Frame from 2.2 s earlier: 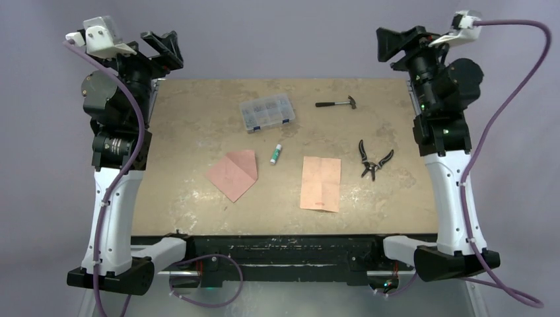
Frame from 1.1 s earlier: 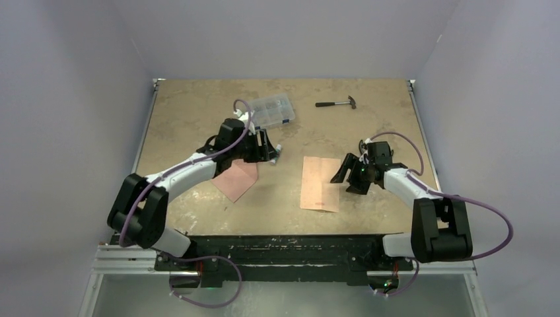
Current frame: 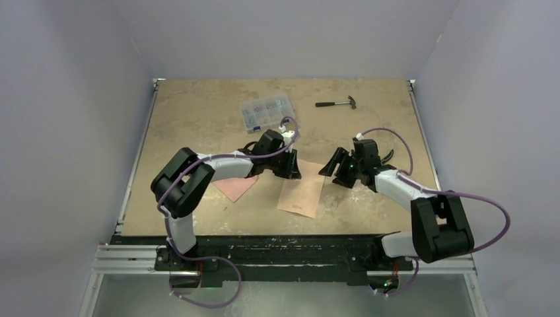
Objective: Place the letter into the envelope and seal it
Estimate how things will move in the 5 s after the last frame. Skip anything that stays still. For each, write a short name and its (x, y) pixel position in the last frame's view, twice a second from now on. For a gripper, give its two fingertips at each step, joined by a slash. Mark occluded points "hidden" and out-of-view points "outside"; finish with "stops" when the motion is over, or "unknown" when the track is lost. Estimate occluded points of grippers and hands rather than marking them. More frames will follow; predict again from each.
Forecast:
tan paper letter: (303, 188) (303, 187) (302, 181) (300, 180) (297, 180) (305, 155) (310, 100) (302, 87) (291, 89) (286, 90) (285, 91)
robot's left gripper: (298, 176)/(301, 177) (300, 178)/(303, 180) (297, 175)/(300, 176) (295, 173)/(299, 175) (294, 174)/(296, 176) (289, 164)/(298, 167) (283, 88)/(300, 94) (278, 85)/(287, 91) (276, 89)/(276, 89) (275, 89)/(276, 89) (277, 81)/(277, 82)
robot's right gripper: (320, 172)/(332, 180) (313, 172)/(324, 177) (317, 178)/(329, 185) (323, 158)/(337, 166) (316, 170)/(325, 177) (320, 154)/(320, 154) (337, 74)/(337, 74) (322, 74)/(322, 74) (320, 73)/(320, 73) (313, 84)/(318, 68) (304, 75)/(316, 66)

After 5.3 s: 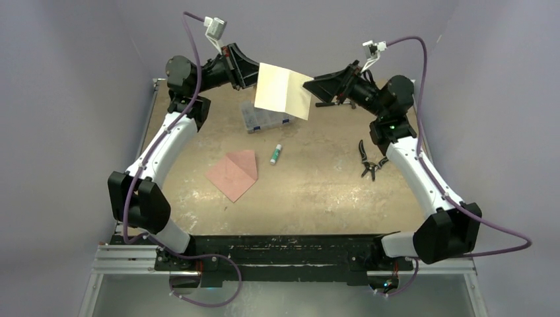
tan paper letter: (283, 91) (282, 80) (281, 78) (298, 67) (297, 75) (288, 79) (284, 82) (283, 83) (278, 94) (268, 114) (259, 134)
robot's left gripper: (275, 71)/(275, 71) (270, 57)/(270, 57) (269, 59)/(269, 60) (244, 66)/(254, 67) (247, 71)/(257, 72) (274, 76)/(281, 80) (277, 83)/(279, 84) (276, 84)/(277, 85) (277, 84)/(277, 84) (266, 83)/(275, 83) (208, 161)/(228, 151)
robot's right gripper: (305, 82)/(313, 78) (307, 82)/(304, 78) (298, 78)/(297, 78) (307, 66)/(307, 66) (303, 71)/(303, 71) (288, 77)/(288, 77) (286, 78)/(286, 78) (290, 76)/(295, 78) (290, 80)/(290, 81) (290, 80)/(290, 80) (265, 125)/(265, 125)

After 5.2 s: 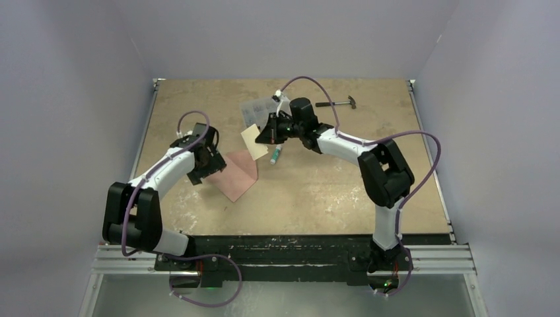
tan paper letter: (255, 142) (251, 146) (250, 148) (252, 155) (255, 167) stops
pink envelope: (234, 174) (237, 175) (240, 176) (240, 176) (240, 176) (241, 176) (242, 177) (243, 176) (246, 174) (250, 171) (252, 171)
green and white glue stick: (276, 154) (276, 154) (276, 154) hidden hidden hidden hidden hidden (277, 155) (284, 156) (292, 156)
robot's left gripper: (202, 181)/(220, 170) (212, 174)/(226, 166) (214, 171)/(229, 163) (217, 183)/(231, 175) (221, 184)/(232, 177) (221, 184)/(232, 177) (223, 185)/(234, 177) (225, 184)/(236, 177) (228, 183)/(239, 176) stops
robot's right gripper: (257, 139)/(257, 139) (252, 142)/(252, 142) (252, 148)/(252, 148) (253, 143)/(253, 143) (256, 164)/(256, 164) (258, 170)/(258, 170) (253, 171)/(253, 171) (251, 169)/(251, 169) (243, 170)/(243, 170) (243, 160)/(254, 161) (251, 162)/(256, 162)

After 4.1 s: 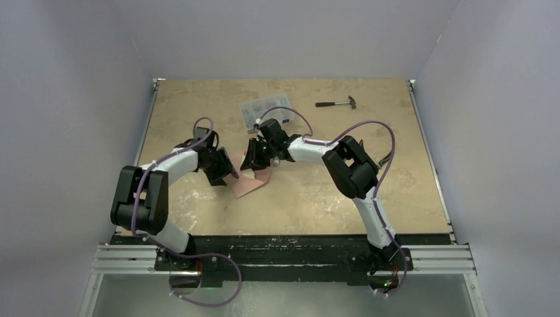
green and white glue stick: (277, 155) (286, 156) (295, 156) (302, 157) (310, 157) (317, 158) hidden (336, 158) (341, 160) (349, 160) (344, 154)
robot's left gripper: (226, 183)/(237, 176) (225, 181)/(235, 175) (230, 179)/(239, 174) (232, 178)/(240, 173) (232, 178)/(240, 173) (232, 177)/(240, 173) (233, 176)/(241, 171) (231, 174)/(239, 169) (221, 158)/(233, 152) (223, 144)/(236, 138) (226, 139)/(239, 133)
robot's right gripper: (242, 168)/(246, 169) (247, 160)/(257, 160) (250, 163)/(254, 163) (251, 160)/(256, 160) (249, 162)/(256, 162) (247, 165)/(252, 165) (246, 165)/(251, 166) (249, 162)/(257, 163) (326, 124)/(345, 133) (341, 156)/(358, 163) (349, 154)/(352, 155)

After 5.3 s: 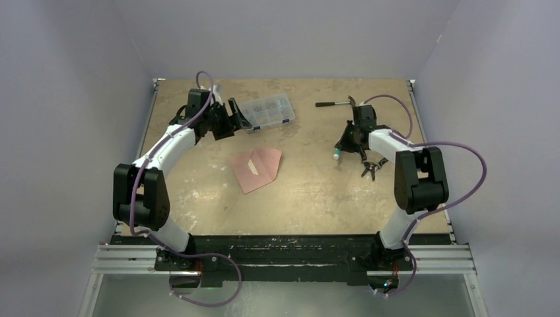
green and white glue stick: (339, 150) (290, 119) (287, 115) (282, 115) (278, 115) (276, 115) (276, 116) (276, 118) (276, 124) (271, 142) (273, 131)
white glue cap: hidden (291, 108) (290, 105) (287, 106) (284, 108) (282, 109) hidden hidden hidden (324, 84) hidden
robot's left gripper: (235, 133)/(251, 126) (277, 120)/(290, 119) (290, 121)/(294, 119) (284, 125)/(286, 126) (280, 115)/(281, 119) (279, 115)/(281, 119) (278, 117)/(280, 121) (277, 120)/(278, 124) (283, 123)/(284, 128) (272, 147)/(273, 150) (273, 134)/(274, 138)
robot's right gripper: (337, 146)/(340, 148) (289, 114)/(290, 115) (285, 109)/(286, 110) (282, 100)/(293, 106) (282, 106)/(293, 110) (282, 107)/(287, 108) (280, 109)/(282, 109) (282, 113)/(284, 113) (290, 115)/(292, 115) (321, 84)/(323, 83) (329, 128)/(333, 128)

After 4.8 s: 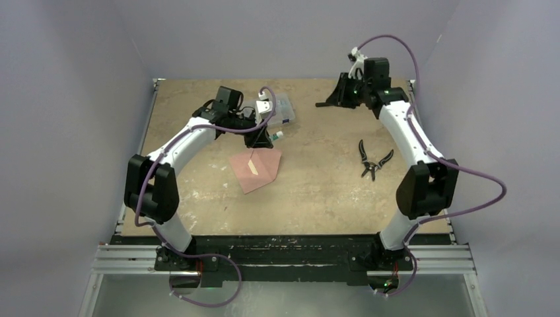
green and white glue stick: (272, 138) (274, 127) (274, 126) (274, 125) (274, 116) (275, 98) (276, 93) (277, 96) (275, 99) (274, 95) (272, 86)
robot's left gripper: (273, 142)/(273, 145) (274, 132)/(275, 135) (274, 130)/(275, 134) (274, 131)/(275, 134) (275, 124)/(276, 128) (281, 102)/(283, 104) (284, 99)/(285, 101) (285, 101)/(286, 106) (282, 103)/(285, 107) (282, 103)/(284, 104) (279, 90)/(280, 90)
robot's right gripper: (328, 101)/(331, 101) (324, 149)/(327, 149) (325, 157)/(332, 157) (320, 157)/(334, 158) (319, 132)/(340, 134) (292, 86)/(306, 86) (276, 91)/(285, 89) (274, 86)/(275, 86) (271, 96)/(272, 95) (274, 104)/(283, 97) (279, 108)/(285, 104)

